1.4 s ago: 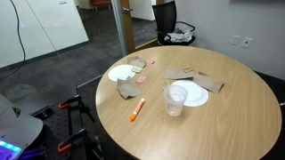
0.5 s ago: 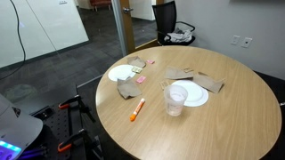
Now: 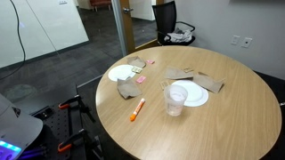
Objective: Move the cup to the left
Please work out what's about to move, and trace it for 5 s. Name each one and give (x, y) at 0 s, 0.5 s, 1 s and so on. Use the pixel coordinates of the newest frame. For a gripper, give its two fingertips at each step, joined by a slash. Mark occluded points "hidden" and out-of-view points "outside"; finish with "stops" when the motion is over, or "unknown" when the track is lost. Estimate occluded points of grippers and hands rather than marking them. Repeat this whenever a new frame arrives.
gripper: outside (99, 11)/(85, 8) (123, 28)/(107, 25) (139, 48)/(123, 42) (153, 66)/(135, 59) (162, 79)/(144, 72) (169, 89)/(150, 82) (174, 91)/(155, 85) (173, 95)/(154, 89) (170, 99)/(160, 96) (167, 97)/(166, 97)

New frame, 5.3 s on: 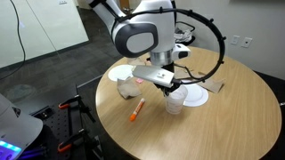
clear plastic cup: (175, 99) (173, 84) (162, 66) (151, 48) (147, 45) (148, 50) (149, 54) (150, 58) (150, 62) stops
gripper: (167, 96)/(167, 96) (166, 82)/(166, 82) (155, 62)/(155, 62) (145, 48)/(145, 48) (142, 45)/(141, 45) (141, 51)/(141, 51) (143, 54)/(143, 54) (144, 58)/(144, 58) (146, 62)/(144, 62) (149, 56)/(140, 56) (149, 44)/(137, 44)

